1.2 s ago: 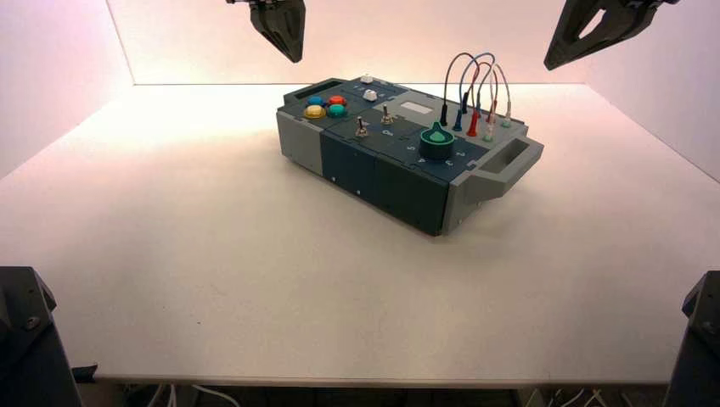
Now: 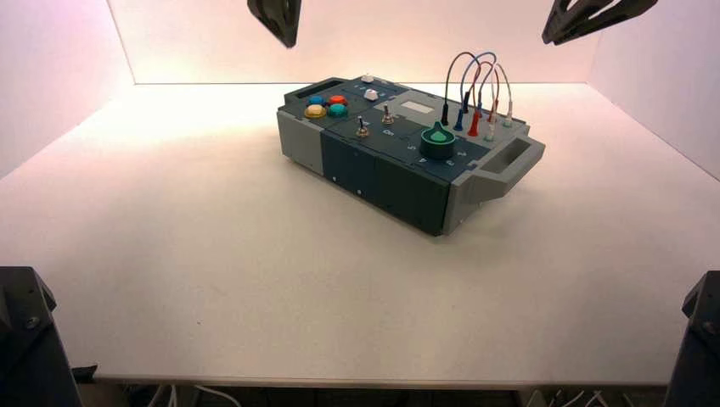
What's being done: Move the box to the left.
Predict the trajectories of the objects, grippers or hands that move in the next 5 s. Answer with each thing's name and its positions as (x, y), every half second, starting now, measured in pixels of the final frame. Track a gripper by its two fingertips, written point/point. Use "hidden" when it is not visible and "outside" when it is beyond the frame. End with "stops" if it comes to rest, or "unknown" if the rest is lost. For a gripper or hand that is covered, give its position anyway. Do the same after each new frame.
robot's left gripper: (290, 39)/(290, 39) (306, 43)/(306, 44) (318, 77)/(318, 77) (321, 76)/(321, 76) (318, 82)/(318, 82) (311, 97)/(312, 97) (309, 102)/(309, 102) (307, 105)/(307, 105) (304, 106)/(304, 106) (299, 108)/(299, 108) (296, 108)/(296, 108)
robot's right gripper: (556, 28)/(581, 35) (551, 76)/(636, 86) (542, 102)/(625, 110) (537, 120)/(619, 127) (534, 127)/(616, 134) (535, 131)/(617, 137) (531, 131)/(611, 137) (513, 127)/(588, 134) (516, 136)/(589, 139) (506, 136)/(577, 138) (509, 160)/(583, 161)

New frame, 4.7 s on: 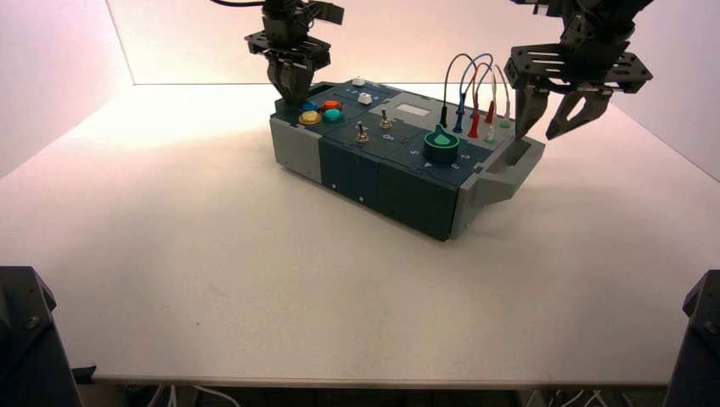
grey and blue control box: (402, 155) (403, 155) (388, 153) (358, 152) (322, 153) (295, 153) (293, 150) stops
robot's left gripper: (297, 108)/(297, 108) (296, 109)/(296, 109) (276, 113)/(277, 113) (239, 123)/(239, 123) (199, 134)/(199, 134) (169, 142)/(169, 142) (171, 140)/(171, 140) (175, 118)/(175, 118) (170, 78)/(171, 78) (211, 88)/(211, 88) (219, 85)/(219, 85)
robot's right gripper: (507, 140)/(578, 141) (510, 160)/(583, 161) (497, 144)/(565, 141) (463, 134)/(526, 129) (426, 128)/(486, 122) (397, 127)/(455, 120) (388, 116)/(445, 109) (388, 106)/(448, 98) (396, 87)/(459, 79) (405, 68)/(465, 60) (424, 43)/(483, 34)

